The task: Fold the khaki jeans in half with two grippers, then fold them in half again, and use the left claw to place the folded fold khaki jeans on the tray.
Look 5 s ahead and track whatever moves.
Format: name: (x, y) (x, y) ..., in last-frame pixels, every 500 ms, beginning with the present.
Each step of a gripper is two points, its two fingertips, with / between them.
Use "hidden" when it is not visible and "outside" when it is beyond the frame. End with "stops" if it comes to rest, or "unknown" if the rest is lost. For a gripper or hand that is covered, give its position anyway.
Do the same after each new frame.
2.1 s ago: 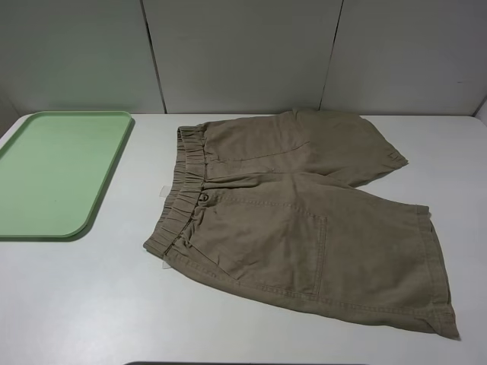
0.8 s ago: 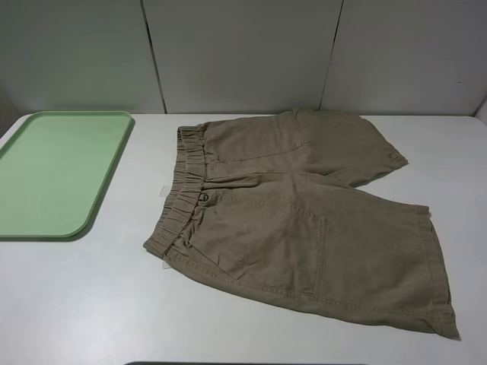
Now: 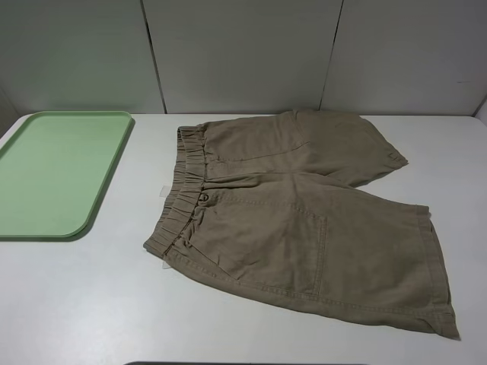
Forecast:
left gripper: outside outside (60, 259)/(58, 186) (99, 268)/(106, 205) (139, 277)/(154, 224) (158, 274)/(172, 227) (155, 274)/(174, 229) (157, 266)/(173, 236) (165, 254)/(170, 244) (167, 250)/(169, 246) (167, 250)/(169, 246)
right gripper: outside outside (396, 268)/(431, 208) (398, 299)/(420, 240) (401, 329)/(409, 273) (414, 361)/(418, 305) (411, 357)/(414, 303) (416, 355)/(416, 302) (427, 357)/(425, 305) (421, 347)/(426, 306) (418, 328)/(422, 318)

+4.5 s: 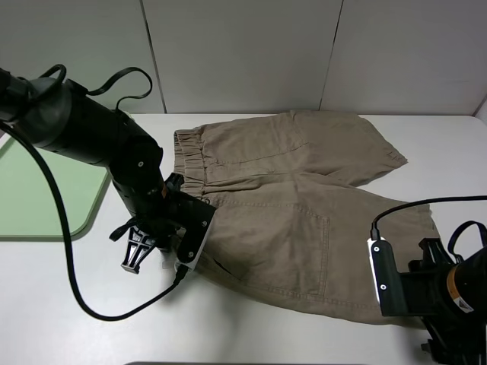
khaki jeans: (307, 220) (307, 220) (306, 219) (302, 213) (297, 211) (292, 214) (288, 214) (288, 203) (289, 191) (273, 189) (265, 189)
left gripper: (167, 250)/(169, 246) (167, 250)/(169, 246) (167, 249)/(169, 246) (160, 248)/(163, 244) (146, 250)/(149, 245) (126, 256)/(129, 250) (111, 255)/(115, 250) (125, 222)/(127, 217) (138, 190)/(140, 185) (140, 183)/(142, 178) (147, 188)/(141, 171)
right gripper: (422, 348)/(426, 306) (418, 329)/(422, 317) (415, 319)/(418, 315) (435, 299)/(437, 294) outside outside outside outside (380, 113)/(382, 109) (353, 128)/(356, 123) (346, 145)/(352, 135)

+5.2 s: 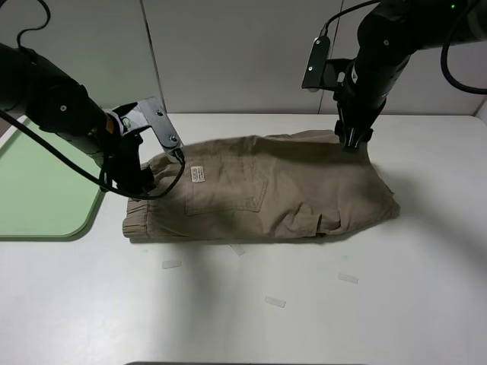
left gripper: (151, 191)/(141, 168) (143, 189)/(126, 165) outside outside outside outside outside outside outside outside outside
right gripper: (346, 150)/(355, 137) (335, 150)/(351, 144) (329, 154)/(354, 145) (328, 160)/(363, 142) (327, 167)/(372, 138) (329, 165)/(375, 140) (331, 163)/(378, 143) (342, 161)/(389, 146) (342, 166)/(383, 152) (346, 178)/(385, 167) (349, 177)/(373, 169)

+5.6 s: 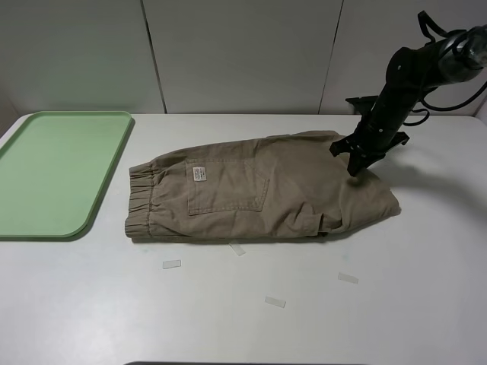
khaki jeans: (265, 189) (296, 182) (332, 171) (370, 161) (380, 159) (364, 167) (336, 182) (323, 183) (315, 182) stops
right gripper: (352, 176)/(358, 171) (380, 148)/(386, 143) (412, 124)/(418, 120) (446, 102)/(451, 98) (435, 93)/(441, 89) (387, 103)/(392, 100) (328, 133)/(333, 130) (301, 142)/(307, 139) (281, 150)/(303, 142) (275, 159)/(330, 142) (340, 193)/(398, 166)

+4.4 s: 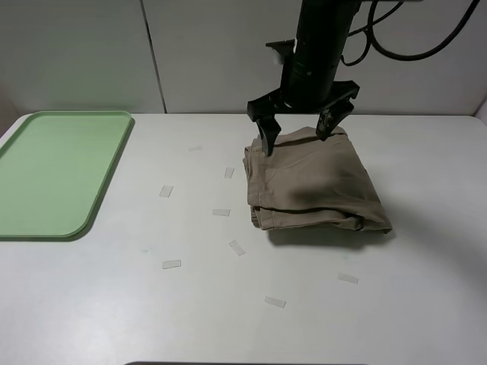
left gripper: outside outside outside outside outside outside outside outside outside (114, 149)/(176, 151) (186, 160)/(245, 163)
right gripper: (268, 156)/(322, 140) (330, 186)/(388, 157) (417, 254)/(485, 248) outside outside outside outside outside outside outside outside

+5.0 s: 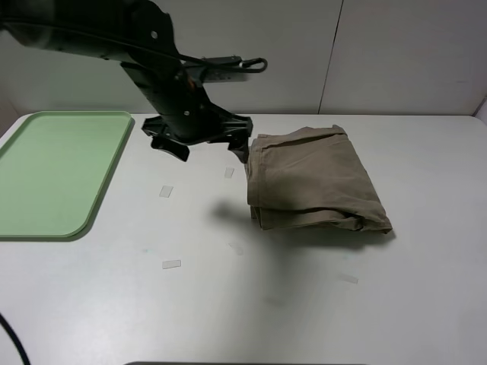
khaki jeans: (313, 181) (313, 181) (313, 181) (316, 182) (319, 184) (314, 190) (258, 192) (206, 180) (161, 170) (113, 161) (82, 153)
left gripper: (186, 160)/(245, 163) (231, 188)/(288, 188) (239, 195)/(294, 192) (250, 195)/(287, 193) (260, 195)/(281, 194) (265, 195)/(272, 195) (218, 175)/(225, 177) (171, 154)/(177, 155) (128, 144)/(134, 145) (82, 138)/(88, 139) (48, 134)/(54, 135)

